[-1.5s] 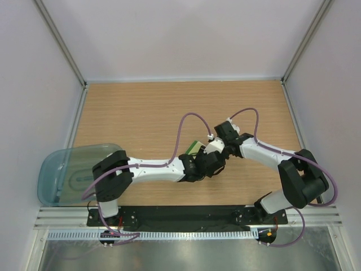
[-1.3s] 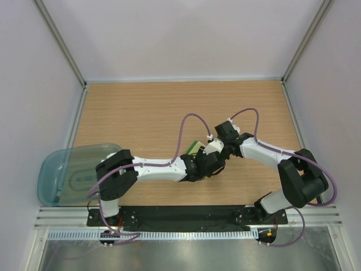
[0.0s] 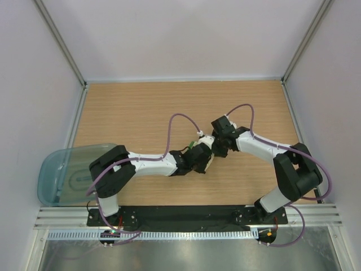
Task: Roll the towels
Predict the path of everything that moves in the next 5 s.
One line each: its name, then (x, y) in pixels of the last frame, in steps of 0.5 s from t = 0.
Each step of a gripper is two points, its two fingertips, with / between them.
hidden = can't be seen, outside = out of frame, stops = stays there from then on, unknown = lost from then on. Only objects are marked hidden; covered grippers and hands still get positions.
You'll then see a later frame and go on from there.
robot's left gripper: (203, 165)/(205, 165) (202, 162)/(204, 162) (198, 161)/(199, 161) (198, 162)/(199, 161) (199, 162)/(199, 161) (192, 163)/(197, 162) (194, 164)/(200, 167) (201, 167)/(207, 172) (200, 167)/(206, 171) (201, 168)/(208, 173) (205, 170)/(205, 170)
robot's right gripper: (208, 152)/(215, 155) (220, 133)/(228, 138) (211, 149)/(217, 155) (206, 149)/(211, 154) (203, 150)/(204, 151) (207, 152)/(208, 153) (207, 157)/(208, 157) (207, 157)/(208, 158) (208, 158)/(209, 158) stops

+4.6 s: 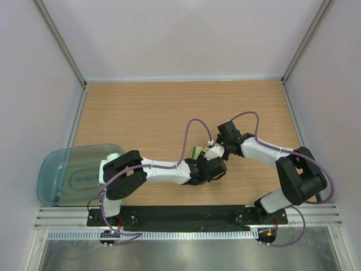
yellow and green patterned towel: (202, 158) (202, 158) (204, 159) (201, 159) (199, 159) (195, 159) (192, 160) (192, 159) (191, 159) (191, 159) (187, 156)
robot's left gripper: (201, 168)/(209, 173) (205, 170)/(205, 170) (203, 168)/(203, 168) (199, 167)/(199, 166) (198, 167)/(198, 166) (191, 166)/(195, 166) (182, 165)/(191, 168) (175, 157)/(186, 162) (181, 153)/(193, 157) (182, 158)/(196, 162) (193, 160)/(193, 160)
robot's right gripper: (208, 157)/(209, 158) (207, 156)/(214, 160) (213, 140)/(224, 147) (207, 156)/(215, 163) (206, 155)/(209, 157) (201, 153)/(203, 154) (198, 156)/(200, 156) (198, 155)/(200, 155) (198, 155)/(200, 155) (199, 155)/(201, 155) (197, 154)/(204, 155)

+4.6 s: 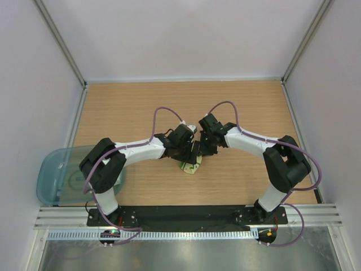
yellow and green patterned towel: (191, 159) (186, 155) (168, 146) (117, 147) (103, 152) (101, 157) (104, 150) (110, 145) (112, 149) (112, 153) (114, 154)
translucent blue plastic bin: (81, 175) (81, 175) (81, 175) (81, 175) (81, 175) (81, 175) (85, 164) (91, 152) (93, 150) (95, 150) (98, 150)
rolled white towel: (111, 170) (111, 170) (111, 170) (111, 170) (111, 170) (111, 170) (115, 158) (119, 153) (121, 154) (124, 156) (126, 155)
robot's left gripper: (184, 159)/(195, 162) (192, 160)/(193, 160) (167, 147)/(168, 148) (108, 151)/(110, 151) (97, 157)/(98, 156) (100, 161)/(101, 160) (102, 156)/(103, 156) (109, 144)/(110, 144) (107, 154)/(108, 153) (115, 156)/(118, 156) (106, 156)/(121, 155)
robot's right gripper: (199, 155)/(201, 155) (197, 154)/(207, 155) (193, 134)/(206, 136) (183, 148)/(196, 148) (182, 153)/(195, 153) (181, 155)/(194, 155) (182, 157)/(194, 157) (184, 156)/(196, 156) (184, 156)/(197, 156) (185, 157)/(198, 156) (188, 157)/(200, 157)

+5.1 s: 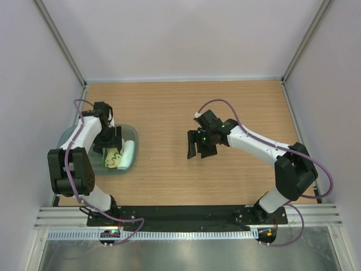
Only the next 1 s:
robot's left gripper: (104, 154)/(119, 152) (88, 131)/(106, 127) (89, 137)/(110, 132)
robot's right gripper: (188, 157)/(201, 157) (188, 152)/(201, 151) (187, 148)/(200, 147)

